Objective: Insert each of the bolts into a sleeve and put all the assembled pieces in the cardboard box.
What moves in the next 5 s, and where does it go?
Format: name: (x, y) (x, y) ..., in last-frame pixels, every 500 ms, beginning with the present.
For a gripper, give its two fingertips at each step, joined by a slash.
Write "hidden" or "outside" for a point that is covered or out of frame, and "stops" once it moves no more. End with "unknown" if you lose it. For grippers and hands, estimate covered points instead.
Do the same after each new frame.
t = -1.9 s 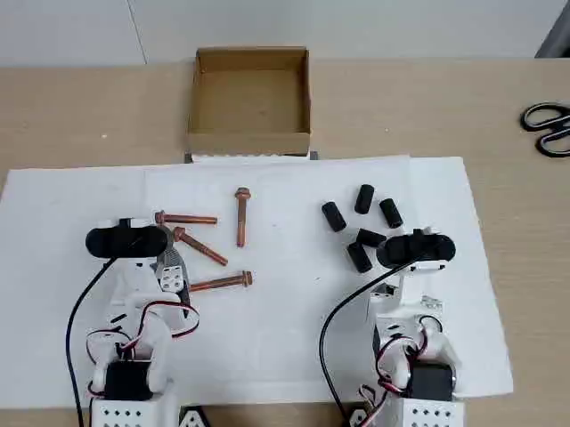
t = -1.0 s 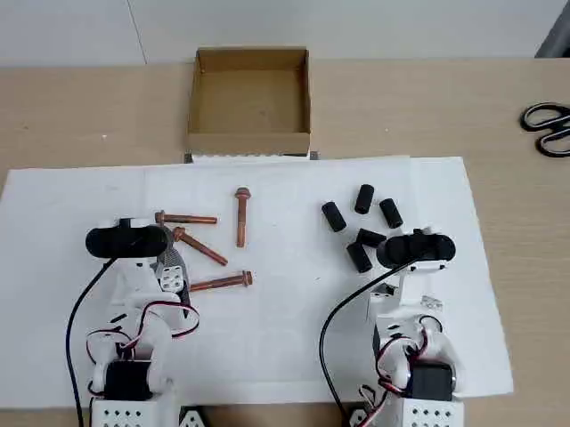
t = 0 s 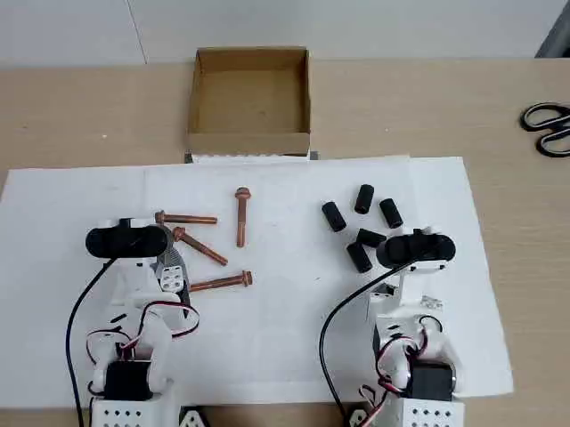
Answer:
left gripper: (155, 228)/(163, 227) (152, 228)/(160, 227) (149, 228)/(157, 228) (147, 229)/(156, 228) (148, 233)/(158, 232) (161, 245)/(170, 246) (166, 249)/(175, 251) (157, 249)/(167, 251) (151, 250)/(161, 252) stops
right gripper: (395, 243)/(403, 243) (400, 244)/(409, 244) (406, 245)/(415, 245) (410, 248)/(419, 248) (409, 251)/(418, 253) (402, 248)/(412, 248) (378, 251)/(390, 249) (360, 254)/(378, 249) (353, 256)/(375, 249) (350, 258)/(372, 250) (349, 259)/(366, 251)

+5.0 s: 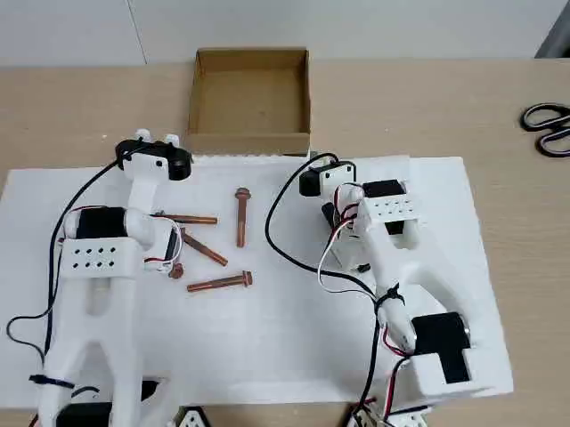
black sleeve: (359, 257) (360, 256) (374, 254) (390, 262) (406, 271) (421, 280) (421, 277) (418, 274) stops
left gripper: (151, 251)/(162, 253) (155, 258)/(166, 260) (151, 238)/(164, 240) (179, 227)/(195, 230) (206, 215)/(226, 221) (233, 204)/(256, 211) (230, 204)/(253, 210) (229, 199)/(252, 204) (231, 204)/(254, 208) (240, 204)/(252, 206) (237, 201)/(248, 204)
right gripper: (349, 259)/(366, 251) (351, 258)/(367, 251) (365, 254)/(382, 248) (381, 262)/(398, 257) (397, 270)/(414, 267) (412, 278)/(430, 276) (412, 275)/(430, 273) (409, 272)/(427, 270) stops

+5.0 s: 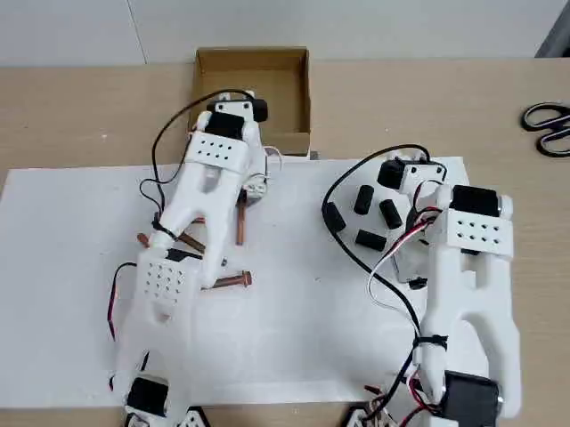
copper bolt: (241, 213) (223, 154) (192, 127) (143, 186) (138, 216) (140, 229) (160, 224) (210, 226) (220, 230) (230, 234) (232, 235)
black sleeve: (416, 273) hidden (417, 245) (412, 253) hidden hidden (287, 257) (272, 265) (269, 268) stops
left gripper: (237, 201)/(248, 204) (217, 140)/(230, 142) (184, 118)/(200, 120) (132, 176)/(151, 175) (127, 208)/(145, 204) (129, 222)/(147, 217) (150, 215)/(169, 211) (200, 217)/(220, 214) (210, 221)/(231, 219) (221, 225)/(241, 224) (223, 226)/(243, 225)
right gripper: (407, 271)/(425, 269) (420, 241)/(438, 239) (411, 246)/(430, 242) (403, 256)/(423, 251) (378, 254)/(397, 248) (326, 259)/(343, 250) (279, 263)/(296, 251) (265, 272)/(280, 259) (262, 274)/(277, 261) (258, 276)/(274, 262) (257, 274)/(272, 260)

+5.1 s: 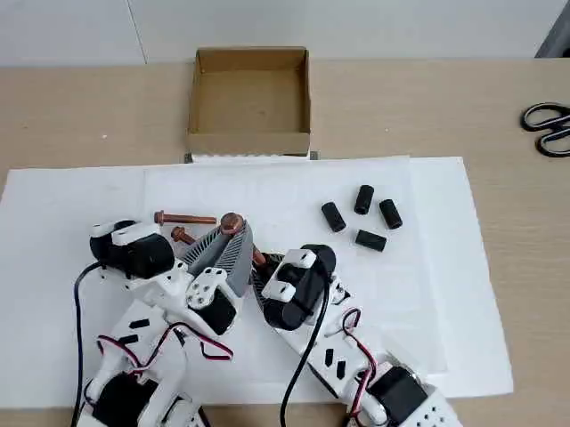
copper bolt: (232, 236) (250, 254) (251, 260) (256, 260) (268, 264) (302, 256) (336, 249) hidden (329, 137) (304, 106) (284, 89)
black sleeve: (265, 267) (262, 266) (258, 267) (259, 267) (269, 267) (303, 260) (336, 253) hidden (329, 141) (305, 110) (285, 93)
left gripper: (224, 227)/(244, 225) (241, 246)/(260, 248) (242, 253)/(262, 256) (245, 253)/(267, 260) (241, 254)/(269, 270) (201, 244)/(222, 253) (161, 234)/(175, 235) (149, 241)/(160, 240) (153, 250)/(164, 249) (155, 252)/(165, 252) (156, 253)/(167, 253)
right gripper: (256, 273)/(272, 259) (255, 272)/(270, 257) (252, 274)/(267, 258) (253, 273)/(268, 256) (261, 273)/(278, 256) (295, 265)/(312, 252) (328, 257)/(346, 248) (343, 233)/(361, 226) (330, 173)/(347, 167) (297, 112)/(314, 107) (277, 94)/(294, 90)

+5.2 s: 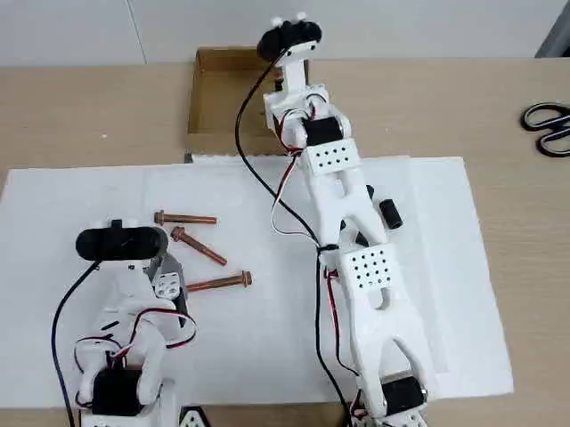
copper bolt: (281, 92) (286, 107) stops
black sleeve: (282, 95) hidden (288, 116) stops
black sleeve: (333, 216) hidden (333, 216) (333, 216) (333, 216) (333, 216) (330, 217) (328, 214) (331, 207) (356, 194) (388, 226)
left gripper: (157, 253)/(167, 253) (156, 248)/(167, 247) (156, 247)/(167, 246) (156, 247)/(167, 246) (156, 247)/(167, 246) (156, 247)/(167, 246) (156, 247)/(167, 246) (155, 246)/(166, 245) (151, 241)/(162, 240) (138, 220)/(148, 219) (139, 214)/(149, 211)
right gripper: (274, 97)/(291, 93) (278, 102)/(300, 96) (296, 125)/(318, 119) (310, 166)/(332, 160) (318, 205)/(340, 198) (319, 216)/(342, 207) (321, 219)/(338, 211) (319, 216)/(335, 208) (322, 208)/(339, 201) (347, 194)/(364, 188) (379, 226)/(397, 221)

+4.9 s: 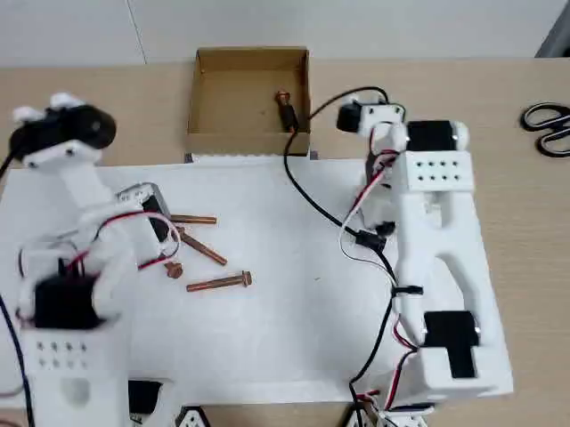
black sleeve: (382, 220) (405, 251) (407, 271) (415, 277) (431, 279) stops
copper bolt: (221, 282) (221, 282) (221, 282) (221, 282) (221, 282) (221, 282) (221, 282) (221, 282) (221, 276) (221, 266) (222, 257)
left gripper: (133, 206)/(143, 201) (161, 240)/(170, 247) (178, 249)/(184, 270) (193, 256)/(197, 278) (206, 268)/(209, 288) (215, 270)/(217, 291) (221, 273)/(223, 292) (223, 276)/(225, 289) (224, 271)/(226, 282) (224, 261)/(226, 272) (224, 250)/(226, 262)
right gripper: (373, 220)/(391, 214) (397, 250)/(414, 246) (398, 270)/(416, 267) (406, 275)/(424, 272) (422, 277)/(440, 277) stops

